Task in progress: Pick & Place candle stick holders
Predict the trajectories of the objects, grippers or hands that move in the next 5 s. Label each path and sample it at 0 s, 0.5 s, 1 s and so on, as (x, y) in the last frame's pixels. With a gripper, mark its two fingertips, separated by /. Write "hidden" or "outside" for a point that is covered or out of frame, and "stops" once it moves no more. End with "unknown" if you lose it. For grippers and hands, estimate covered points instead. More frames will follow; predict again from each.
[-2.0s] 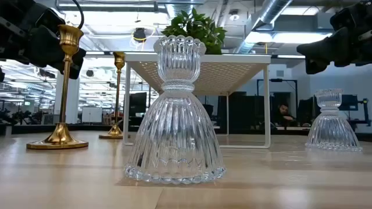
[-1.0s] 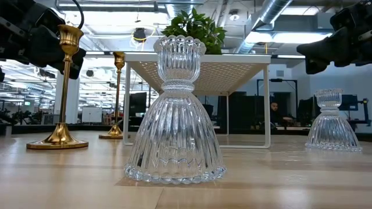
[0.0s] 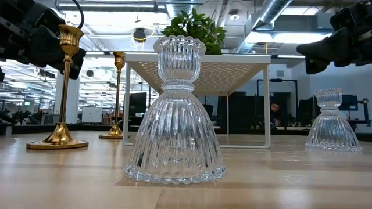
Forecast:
robot's left gripper: (89, 60)/(88, 60) (89, 58)/(89, 58) (90, 55)/(89, 55) (93, 47)/(93, 47) (96, 61)/(96, 61) (104, 76)/(104, 76) (112, 64)/(112, 64) (114, 39)/(115, 39) (122, 36)/(122, 36) (121, 35)/(121, 35) (110, 23)/(109, 23)
robot's right gripper: (298, 50)/(298, 50) (298, 50)/(298, 50) (298, 50)/(298, 50) (298, 50)/(298, 50) (298, 50)/(298, 50) (298, 50)/(298, 50) (293, 52)/(293, 52) (289, 55)/(289, 55) stops

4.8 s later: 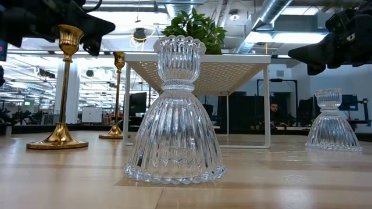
robot's left gripper: (116, 29)/(116, 29) (108, 43)/(107, 43) (112, 62)/(112, 62) (114, 68)/(114, 68) (114, 32)/(113, 32) (115, 35)/(115, 35) (121, 47)/(121, 47) (132, 78)/(132, 78) (135, 83)/(135, 83) (141, 81)/(141, 81) (150, 81)/(151, 79)

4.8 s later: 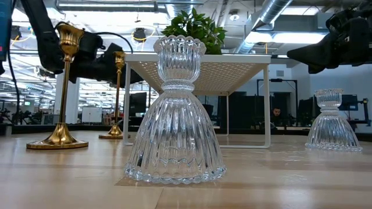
short brass candlestick holder: (149, 103) (149, 103) (149, 103) (149, 103) (149, 103) (149, 103) (149, 103) (149, 103) (147, 98) (143, 92) (138, 68)
robot's left gripper: (148, 79)/(148, 78) (149, 81)/(151, 79) (151, 82)/(153, 80) (152, 81)/(152, 80) (151, 81)/(152, 80) (154, 79)/(156, 78) (154, 79)/(156, 78) (154, 81)/(155, 80) (154, 80)/(155, 80) (152, 81)/(153, 80) (138, 45)/(138, 45)

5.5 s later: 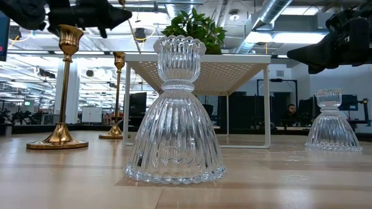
short brass candlestick holder: (132, 31) (168, 32) (175, 34) (175, 35) (175, 35) (178, 37) (180, 39) stops
robot's left gripper: (135, 18)/(136, 18) (173, 21)/(173, 21) (179, 28)/(180, 27) (179, 30)/(180, 29) (179, 30)/(180, 29) (179, 32)/(180, 30) (179, 31)/(180, 28) (162, 8)/(164, 5) (144, 10)/(143, 8) (125, 17)/(125, 17) (104, 32)/(104, 32)

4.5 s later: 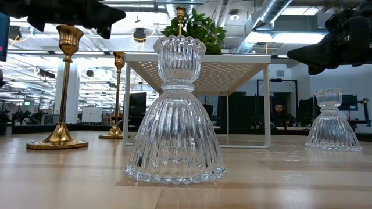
tall brass candlestick holder: (117, 96) (117, 96) (117, 96) (117, 96) (117, 96) (117, 96) (117, 96) (118, 96) (119, 94) (121, 75) (133, 49)
robot's left gripper: (125, 17)/(125, 17) (104, 32)/(104, 32) (101, 79)/(101, 79) (105, 93)/(105, 93) (114, 103)/(112, 101) (120, 113)/(118, 111) (124, 117)/(122, 115) (123, 117)/(123, 117) (123, 117)/(122, 116) (124, 97)/(124, 97) (136, 71)/(136, 71)

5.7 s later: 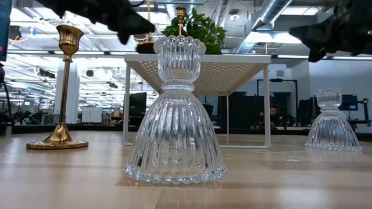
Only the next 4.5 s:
tall brass candlestick holder: (149, 13) (168, 15) (187, 18) (191, 19) (190, 18) (189, 18) (189, 18) (189, 19) (194, 19) (206, 21)
robot's left gripper: (157, 32)/(156, 31) (189, 39)/(189, 39) (196, 38)/(196, 37) (197, 37)/(197, 36) (196, 38)/(196, 37) (196, 38)/(196, 38) (196, 38)/(196, 38) (195, 40)/(195, 40) (195, 42)/(195, 40) (184, 26)/(185, 23)
robot's right gripper: (290, 32)/(290, 32) (287, 30)/(287, 30) (268, 18)/(266, 24) (223, 6)/(222, 11) (194, 12)/(194, 17) (192, 5)/(191, 10) (182, 8)/(181, 14) (182, 5)/(181, 10) (182, 13)/(182, 14) (200, 14)/(200, 14)

